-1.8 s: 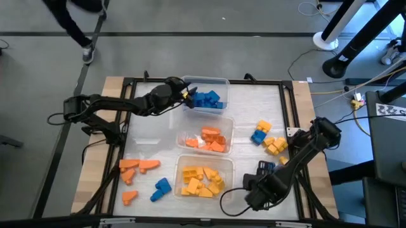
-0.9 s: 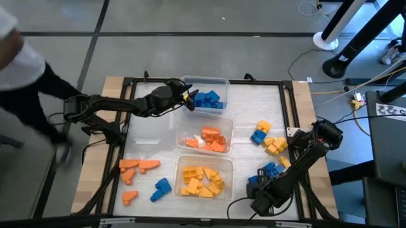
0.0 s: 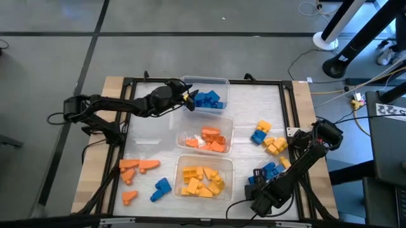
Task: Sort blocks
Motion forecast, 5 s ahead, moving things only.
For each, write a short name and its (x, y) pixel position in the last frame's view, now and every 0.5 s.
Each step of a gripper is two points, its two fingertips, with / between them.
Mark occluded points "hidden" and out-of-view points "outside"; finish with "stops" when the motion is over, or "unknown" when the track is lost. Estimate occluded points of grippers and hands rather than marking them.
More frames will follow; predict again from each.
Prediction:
robot's right gripper: (256, 197)/(254, 184) (252, 194)/(252, 187) (252, 196)/(251, 186) (255, 198)/(254, 188) (255, 199)/(253, 189) (255, 195)/(253, 186) (255, 192)/(254, 185) (251, 190)/(251, 183) (251, 188)/(250, 182) (248, 199)/(247, 194) (261, 211)/(260, 205)

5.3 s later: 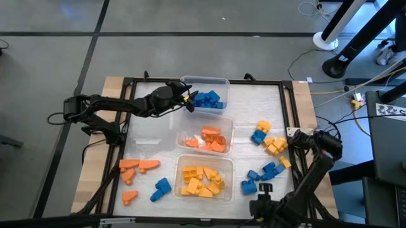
large blue block: (249, 187) (248, 184) (248, 182) (245, 172) (247, 170) (250, 165) (249, 145) (225, 112) (211, 98) (204, 93) (203, 95)
robot's left gripper: (192, 86)/(198, 91) (192, 86)/(198, 91) (192, 86)/(198, 91) (192, 86)/(198, 91) (192, 86)/(198, 91) (192, 86)/(198, 91) (188, 80)/(193, 85) (172, 103)/(173, 111) (150, 136)/(150, 142) (149, 145)/(149, 151) (153, 156)/(152, 163)
robot's right gripper: (257, 208)/(257, 202) (246, 197)/(246, 192) (247, 189)/(246, 185) (245, 176)/(245, 173) (244, 170)/(244, 170) (249, 170)/(249, 170) (249, 146)/(249, 146) (227, 108)/(227, 108) (209, 81)/(209, 81) (204, 89)/(204, 85) (209, 87)/(210, 83)

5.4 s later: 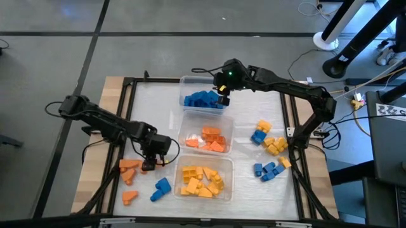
long orange block: (149, 165) (148, 165) (147, 164) (153, 161) (171, 152) (188, 143) (201, 139) stops
robot's left gripper: (155, 158)/(154, 166) (155, 162)/(154, 169) (154, 162)/(154, 166) (149, 163)/(148, 167) (171, 148)/(169, 153) (196, 118)/(196, 124) (200, 124)/(202, 132) stops
robot's right gripper: (214, 88)/(214, 84) (216, 91)/(217, 87) (219, 90)/(220, 85) (236, 92)/(236, 87) (255, 124)/(255, 119) (262, 141)/(263, 136) (262, 159)/(264, 155) (261, 171)/(263, 167) (269, 161)/(273, 157) (257, 167)/(260, 165) (260, 166)/(263, 163)

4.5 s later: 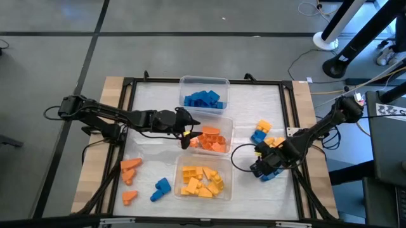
small blue block: (258, 170) (258, 170) (257, 169) (255, 169) (255, 168) (259, 158) (251, 129) (231, 101) (221, 91) (217, 94) (213, 96)
robot's left gripper: (200, 124)/(202, 133) (200, 124)/(202, 133) (200, 124)/(202, 133) (200, 124)/(202, 133) (200, 124)/(202, 133) (193, 117)/(195, 127) (158, 129)/(158, 136) (140, 137)/(143, 142) (131, 144)/(134, 149) (130, 148)/(134, 153) (130, 153)/(135, 158)
robot's right gripper: (257, 167)/(260, 165) (260, 166)/(263, 163) (260, 166)/(264, 163) (256, 168)/(262, 164) (257, 168)/(261, 166) (253, 162)/(257, 160) (246, 127)/(249, 126) (228, 94)/(231, 92) (211, 88)/(214, 86) (209, 88)/(213, 86) (203, 90)/(205, 86)

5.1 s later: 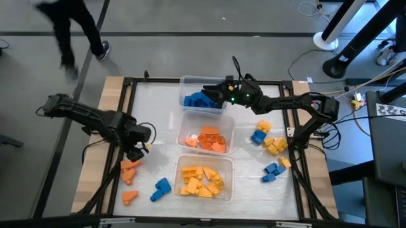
long orange block: (130, 164) (130, 164) (130, 164) (131, 165) (132, 166) (134, 168) (157, 155) (195, 131) (207, 135) stops
robot's left gripper: (129, 154)/(134, 160) (137, 156)/(141, 164) (137, 157)/(139, 166) (137, 160)/(138, 164) (136, 164)/(137, 167) (137, 163)/(138, 166) (168, 148)/(168, 150) (198, 121)/(199, 123) (205, 118)/(207, 124) stops
robot's right gripper: (202, 90)/(204, 86) (199, 85)/(199, 80) (201, 86)/(199, 80) (204, 86)/(201, 79) (208, 86)/(204, 79) (235, 92)/(228, 81) (225, 107)/(223, 100) (258, 120)/(261, 113) (269, 121)/(273, 113) (265, 128)/(268, 121) (265, 129)/(267, 122)

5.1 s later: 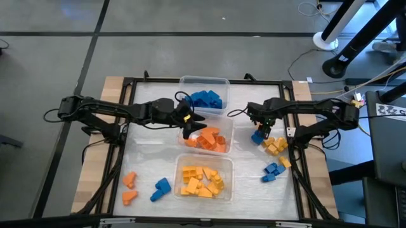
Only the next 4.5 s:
yellow block: (264, 127) (262, 127) (259, 125) (248, 119) (222, 139) (207, 168) (202, 173) stops
robot's left gripper: (205, 119)/(206, 125) (205, 119)/(206, 125) (204, 117)/(205, 123) (192, 113)/(191, 121) (169, 135)/(167, 143) (151, 163)/(148, 170) (127, 170)/(129, 177) (127, 174)/(131, 182) (130, 173)/(135, 180) (130, 173)/(135, 181)
robot's right gripper: (265, 129)/(267, 122) (262, 129)/(265, 123) (262, 128)/(264, 123) (250, 118)/(252, 112) (225, 145)/(223, 137) (210, 172)/(208, 164) (207, 177)/(205, 169) (208, 179)/(205, 166) stops

